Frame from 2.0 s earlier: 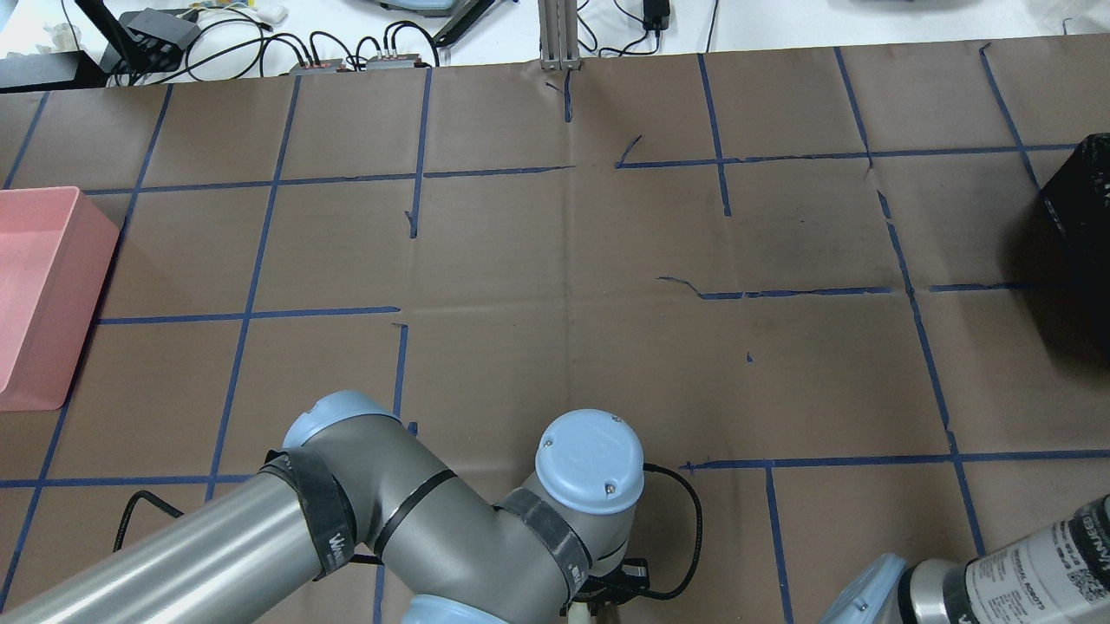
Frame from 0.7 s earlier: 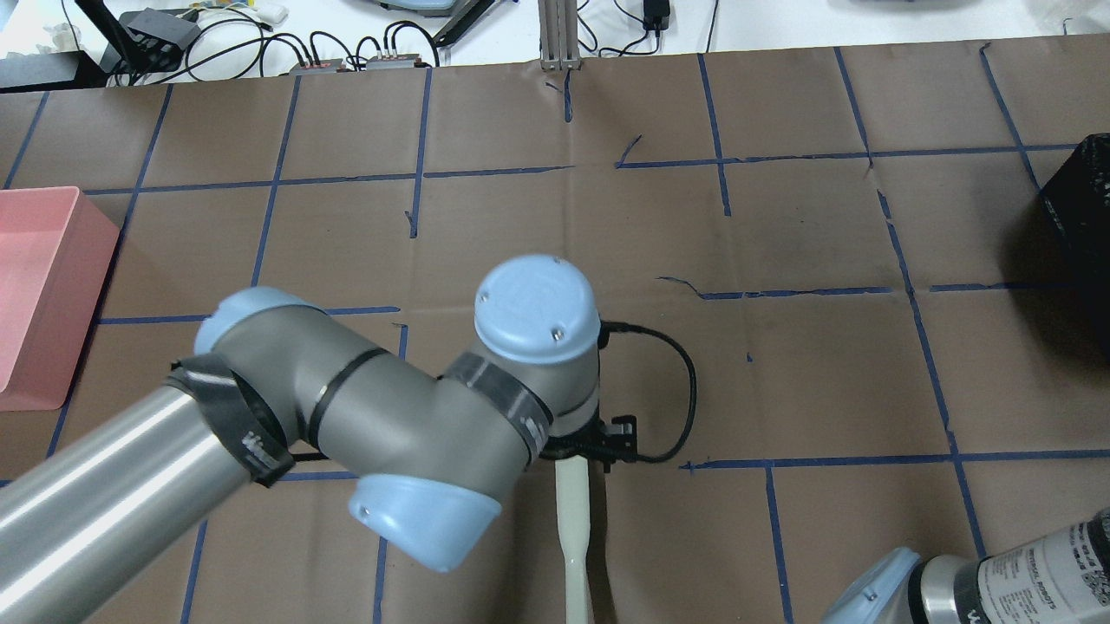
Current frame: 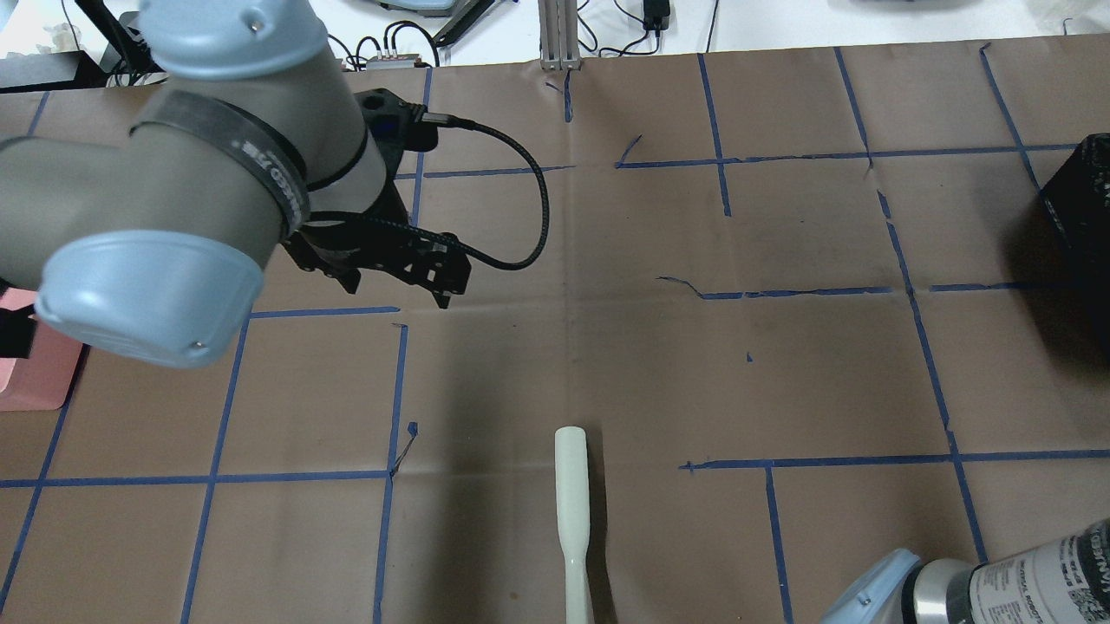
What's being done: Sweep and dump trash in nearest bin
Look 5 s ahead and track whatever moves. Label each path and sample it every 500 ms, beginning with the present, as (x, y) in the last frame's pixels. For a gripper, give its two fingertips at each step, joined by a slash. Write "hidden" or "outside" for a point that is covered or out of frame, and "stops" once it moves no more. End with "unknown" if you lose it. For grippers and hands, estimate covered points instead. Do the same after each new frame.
robot's left gripper: (360, 288)/(444, 301) (279, 251)/(366, 259) (290, 255)/(376, 259) (291, 257)/(379, 260) (291, 260)/(379, 263) (286, 256)/(374, 258) (282, 254)/(372, 254) (277, 250)/(367, 250) (273, 252)/(362, 254) (263, 256)/(352, 255) (261, 273)/(352, 271)

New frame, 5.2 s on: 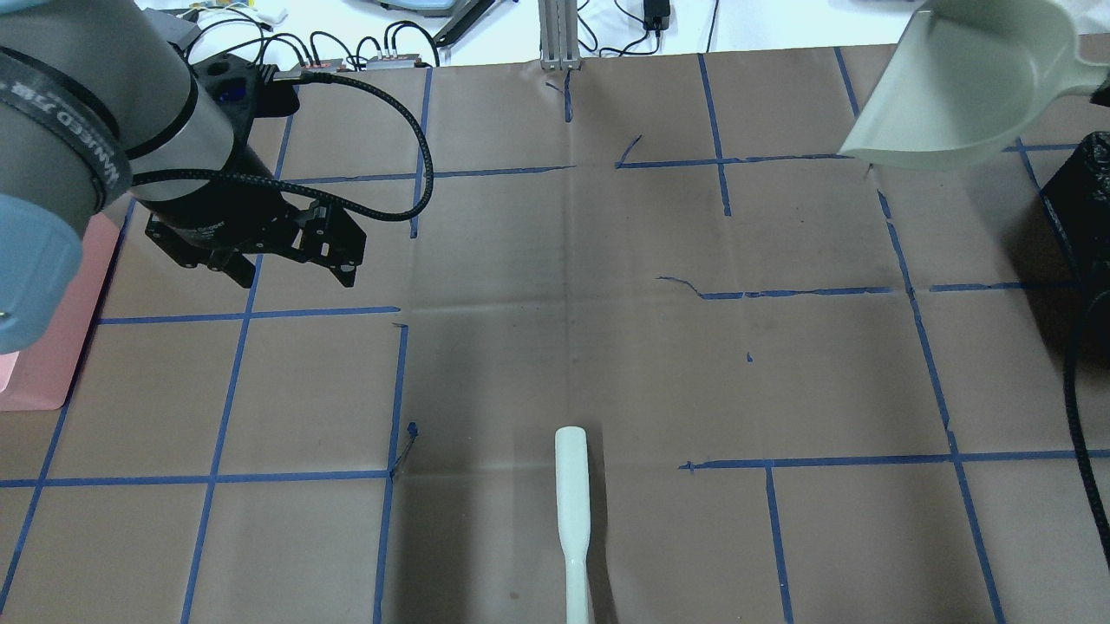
pale green dustpan: (978, 83) (819, 88) (689, 113) (600, 139) (563, 162) (558, 184) (560, 195) (557, 201) stops
robot's right gripper: (1102, 99)/outside (895, 122)/(916, 102) (739, 154)/(764, 143) (624, 181)/(650, 175) (567, 206)/(591, 201) (566, 225)/(588, 221) (567, 238)/(588, 235) (561, 245)/(582, 242) (561, 243)/(583, 241) (554, 213)/(619, 208) (639, 180)/(710, 170)

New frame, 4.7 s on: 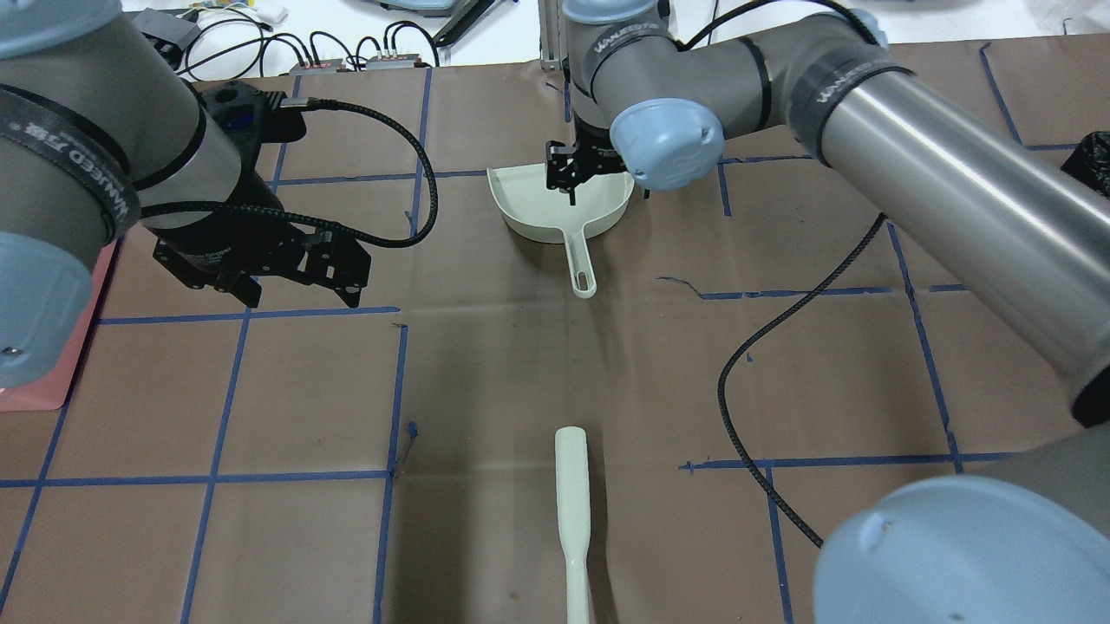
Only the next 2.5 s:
robot's right gripper: (576, 201)/(643, 195) (674, 172)/(748, 158) (767, 171)/(848, 152) (786, 165)/(875, 147) stops

